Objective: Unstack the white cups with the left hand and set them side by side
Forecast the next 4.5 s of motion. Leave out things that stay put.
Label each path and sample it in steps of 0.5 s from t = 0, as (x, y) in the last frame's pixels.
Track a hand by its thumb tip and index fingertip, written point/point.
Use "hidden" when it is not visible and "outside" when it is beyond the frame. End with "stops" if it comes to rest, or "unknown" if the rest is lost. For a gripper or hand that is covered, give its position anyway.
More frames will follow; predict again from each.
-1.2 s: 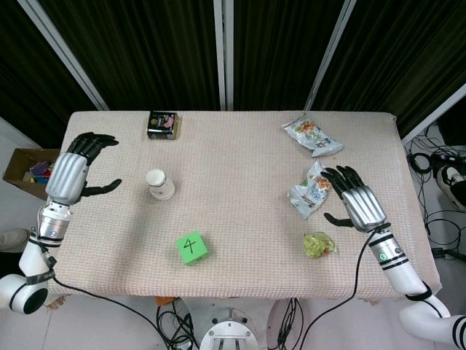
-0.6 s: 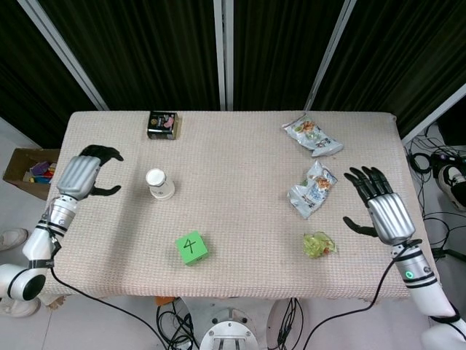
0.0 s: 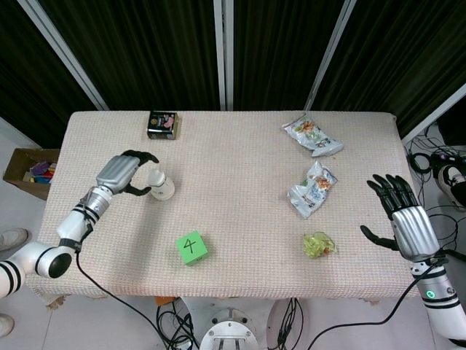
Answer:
white paper cup: (159, 184) (159, 184) (159, 184) (158, 182) (172, 182) (190, 183) (194, 187) (188, 189) stops
left robot hand: (151, 188)/(159, 162) (157, 189)/(163, 166) (157, 187)/(163, 167) (154, 184)/(160, 167) (167, 186)/(175, 169) (184, 190)/(195, 172) (190, 191)/(200, 175) (182, 191)/(191, 175) (181, 194)/(191, 173) (162, 187)/(170, 158)
right robot hand: (360, 226)/(367, 182) (361, 226)/(368, 182) (360, 227)/(366, 183) (361, 227)/(367, 183) (361, 228)/(368, 184) (362, 229)/(368, 185) (367, 230)/(374, 186) (368, 231)/(376, 187) (369, 233)/(378, 189) (378, 235)/(386, 191)

